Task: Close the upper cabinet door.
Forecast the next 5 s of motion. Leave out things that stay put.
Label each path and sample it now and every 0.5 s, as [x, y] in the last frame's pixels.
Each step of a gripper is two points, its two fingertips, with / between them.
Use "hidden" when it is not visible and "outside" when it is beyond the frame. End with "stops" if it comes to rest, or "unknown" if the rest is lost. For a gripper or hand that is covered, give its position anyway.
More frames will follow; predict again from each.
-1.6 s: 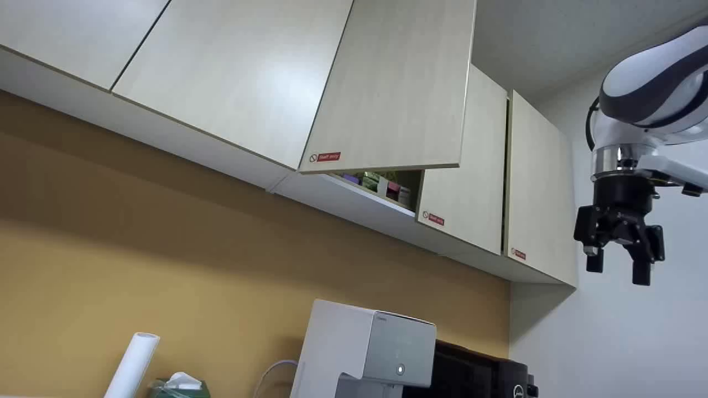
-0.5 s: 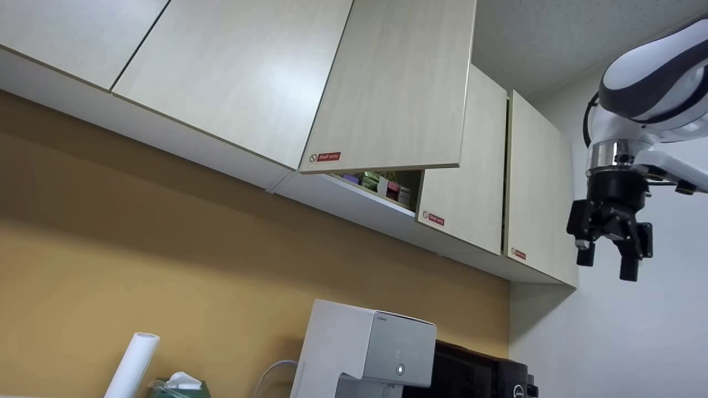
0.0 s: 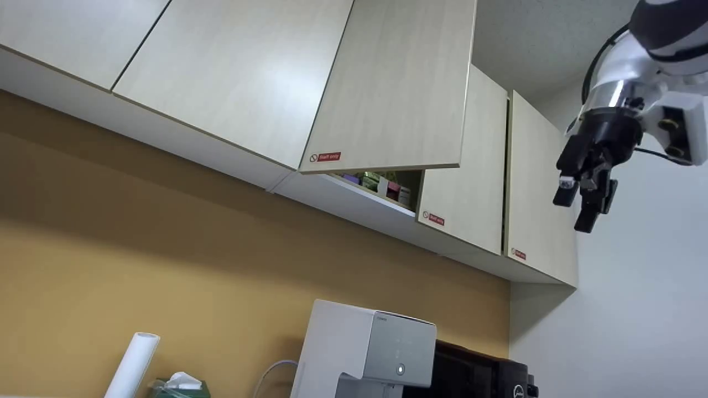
gripper: [578, 232]/[559, 209] [566, 209]/[551, 184] [502, 151]/[488, 123] [473, 106]/[458, 77] [471, 106]/[454, 80] [470, 118]/[454, 93] [456, 126]/[444, 107] [452, 127]/[448, 120] [452, 127]/[448, 121] [437, 123]/[435, 116] [439, 126]/[436, 119]

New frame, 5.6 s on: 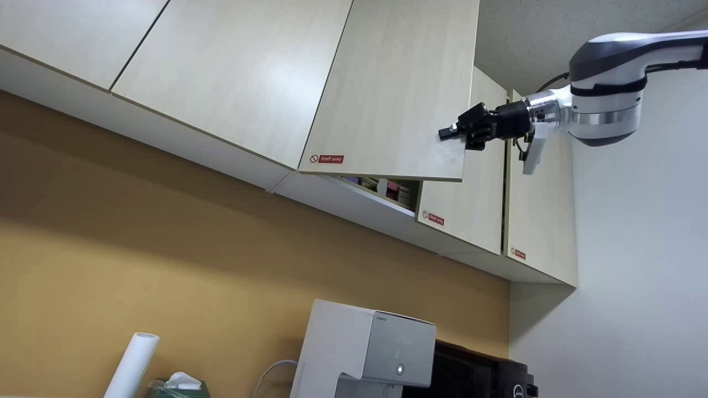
light wood cabinet door: [400, 70] [399, 76] [398, 79] [397, 82] [394, 86] [392, 88] [391, 90] [391, 91] [390, 92] [388, 93] [383, 96]
gripper: [439, 143]/[438, 137] [437, 152]/[439, 147] [436, 157]/[437, 152] [435, 160]/[437, 155] [431, 165]/[433, 161] [427, 170]/[430, 166] [425, 172]/[427, 168] [425, 173]/[428, 169] [423, 174]/[426, 171] [420, 176]/[423, 173] [409, 182]/[410, 175]

